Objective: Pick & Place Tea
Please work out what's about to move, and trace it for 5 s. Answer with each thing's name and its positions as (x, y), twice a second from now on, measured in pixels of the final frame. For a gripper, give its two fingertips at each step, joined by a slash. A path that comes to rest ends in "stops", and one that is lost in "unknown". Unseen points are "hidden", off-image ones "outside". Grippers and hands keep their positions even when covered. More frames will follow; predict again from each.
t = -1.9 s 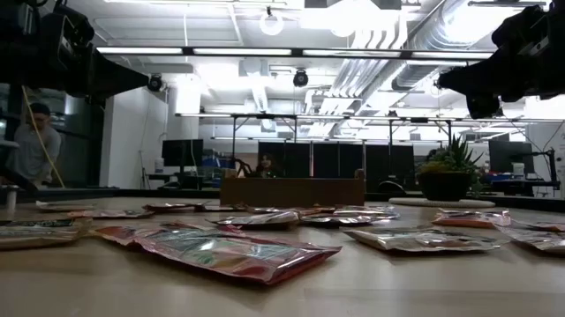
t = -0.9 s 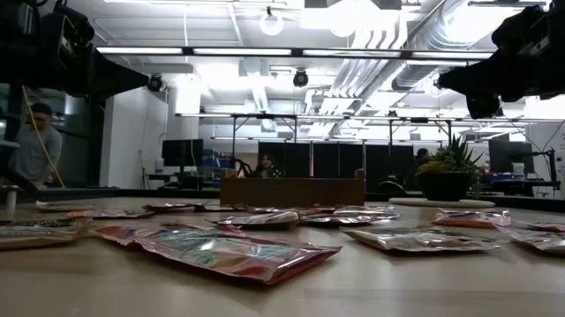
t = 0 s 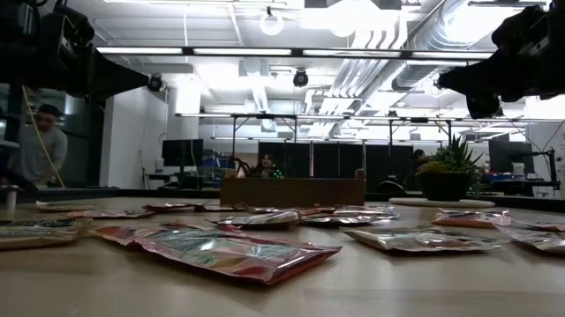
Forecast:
robot's right gripper: (440, 79)/(440, 80) (440, 79)/(440, 80) (440, 79)/(440, 80) (440, 73)/(440, 74) (445, 61)/(445, 62) (470, 117)/(475, 125) (471, 158)/(498, 192) (491, 168)/(521, 204) (487, 183)/(515, 218) (482, 192)/(510, 229) (492, 207)/(506, 224)

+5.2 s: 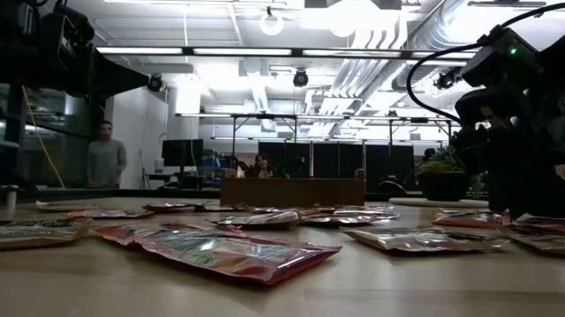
orange tea packet: (472, 218) (439, 204) (408, 183) (380, 152) (353, 122) (334, 137) (331, 159) (334, 163) (335, 166) (335, 169) (335, 172)
robot's right gripper: (496, 212)/(504, 221) (474, 204)/(474, 204) (419, 127)/(419, 127) (378, 52)/(378, 52) (361, 75)/(361, 75) (350, 133)/(350, 133) (344, 148)/(344, 148) (348, 150)/(348, 150) (349, 150)/(349, 150) (350, 160)/(350, 160) (348, 159)/(348, 159)

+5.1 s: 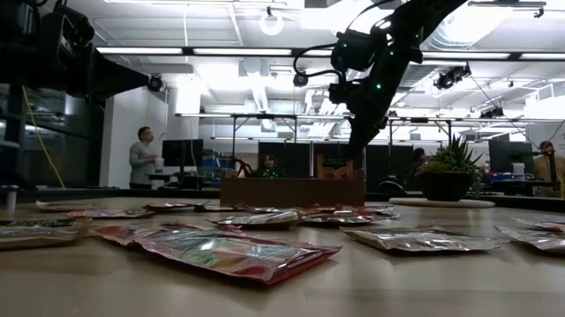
robot's right gripper: (347, 159)/(347, 159) (347, 159)/(347, 159) (347, 158)/(348, 159) (351, 129)/(354, 130) (442, 115)/(441, 130) (531, 156)/(519, 179) (529, 172)/(511, 189) (539, 175)/(521, 190) outside/(542, 220) (563, 231)/(540, 236) (542, 232)/(529, 234)

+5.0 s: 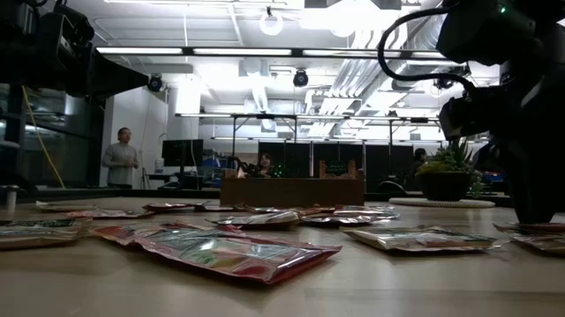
orange tea packet: (547, 228) (548, 227) (548, 226) (548, 227) (548, 228) (540, 226) (524, 218) (434, 173) (363, 148) (334, 155) (335, 172)
robot's right gripper: (542, 232)/(529, 234) (549, 232)/(527, 234) (536, 214)/(510, 216) outside/(536, 219) outside/(540, 243) (552, 248)/(539, 245) (517, 239)/(517, 239) (418, 179)/(418, 179) (345, 121)/(345, 121) (332, 155)/(332, 155) (333, 163)/(333, 163)

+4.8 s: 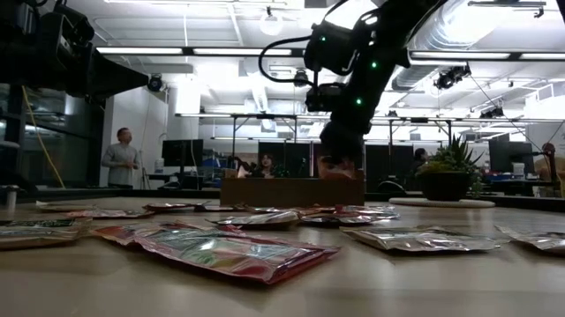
orange tea packet: (335, 171) (335, 173) (336, 182) stops
robot's right gripper: (333, 162)/(333, 162) (333, 165)/(334, 163) (332, 165)/(335, 159) (333, 130)/(339, 126) (357, 112)/(363, 117) (386, 157)/(395, 166) (395, 189)/(416, 205) (380, 184)/(402, 203) (385, 200)/(413, 219) (381, 198)/(412, 219) (373, 204)/(406, 228)

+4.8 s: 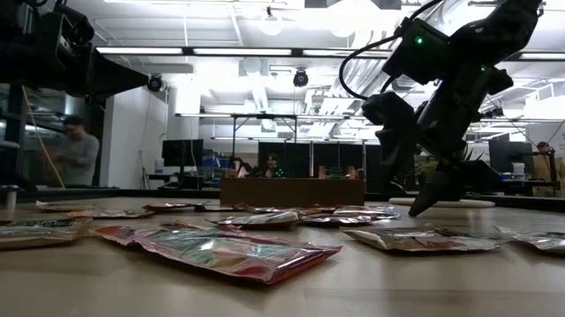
red tea packet: (364, 212) (363, 212) (361, 212) (358, 212) (352, 188) (343, 127) (331, 85) (305, 101) (296, 125) (292, 148) (289, 171)
robot's right gripper: (381, 200)/(414, 223) (368, 204)/(401, 228) (379, 214)/(397, 226) (384, 218)/(385, 219) (368, 182)/(368, 182) (357, 104)/(357, 104) (344, 65)/(344, 65) (309, 81)/(309, 81) (296, 122)/(296, 122) (294, 140)/(294, 140) (303, 157)/(303, 157)

